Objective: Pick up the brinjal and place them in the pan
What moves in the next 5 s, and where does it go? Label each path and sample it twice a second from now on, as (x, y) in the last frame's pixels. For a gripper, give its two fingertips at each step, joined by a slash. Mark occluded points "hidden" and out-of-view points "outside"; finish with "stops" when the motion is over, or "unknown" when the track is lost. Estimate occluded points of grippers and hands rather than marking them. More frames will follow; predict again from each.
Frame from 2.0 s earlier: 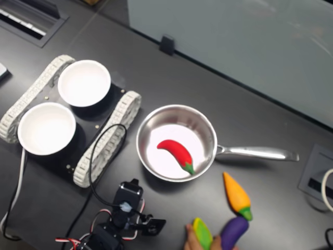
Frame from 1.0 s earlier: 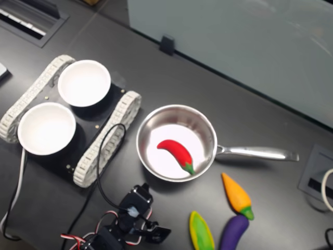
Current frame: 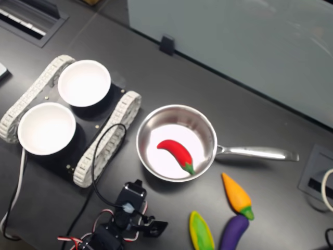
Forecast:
robot's right gripper: (137, 181)/(136, 182) (135, 180)/(134, 181) (132, 184)/(132, 185) (131, 189)/(130, 189) (141, 190)/(140, 190) (147, 189)/(146, 189) (155, 187)/(154, 188) (169, 193)/(169, 193) (181, 195)/(180, 196) (200, 207)/(199, 207) (215, 206)/(202, 211)

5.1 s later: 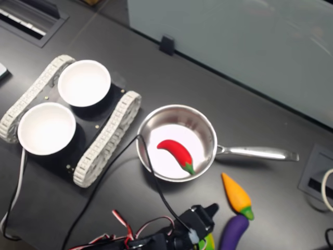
robot's right gripper: (225, 208)/(203, 214) (241, 211)/(204, 221) (251, 216)/(212, 225) (257, 223)/(216, 232) (257, 225)/(215, 235) (266, 225)/(225, 239) (269, 229)/(229, 248) (268, 227)/(229, 249) (265, 223)/outside (271, 221)/outside (272, 221)/outside

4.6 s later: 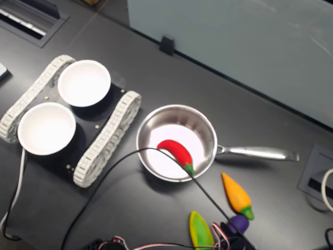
purple toy brinjal: (232, 237) (232, 237) (232, 237) (233, 237) (235, 237) (237, 236) (238, 236) (238, 235) (239, 234) (236, 229) (230, 219)
green and yellow toy corn: (202, 234) (202, 234) (202, 234) (202, 234) (202, 234) (202, 234) (202, 234) (202, 234) (201, 233) (197, 229) (189, 219)
robot's right gripper: (272, 221)/outside (270, 222)/outside (255, 220)/(225, 247) (249, 224)/(226, 245) (242, 225)/(223, 242) (236, 228)/(222, 241) (241, 227)/(222, 242) (234, 230)/(222, 240) (230, 234)/(224, 239) (226, 227)/(221, 231) (221, 210)/(215, 214)

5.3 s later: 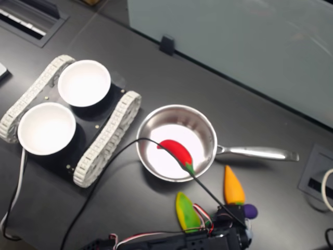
purple toy brinjal: (232, 214) (238, 202) (227, 181) (214, 170) (195, 156) (186, 150) (177, 144) (172, 140) (170, 135) stops
robot's right gripper: (224, 209)/(218, 213) (234, 197)/(227, 200) (230, 176)/(223, 180) (218, 163)/(212, 168) (199, 149)/(194, 154) (192, 144)/(187, 149) (181, 138)/(177, 143) (177, 134)/(172, 141) (182, 122)/(166, 145) (184, 115)/(158, 151) (175, 121)/(161, 142)

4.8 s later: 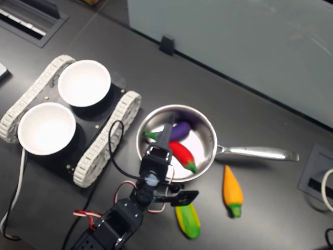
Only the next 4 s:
robot's right gripper: (182, 115)/(159, 148) (162, 138)/(159, 143) (151, 143)/(150, 144) (138, 147)/(138, 147) (132, 154)/(132, 155) (132, 167)/(131, 168) (131, 177)/(131, 177) (134, 180)/(134, 181) (137, 181)/(136, 182)

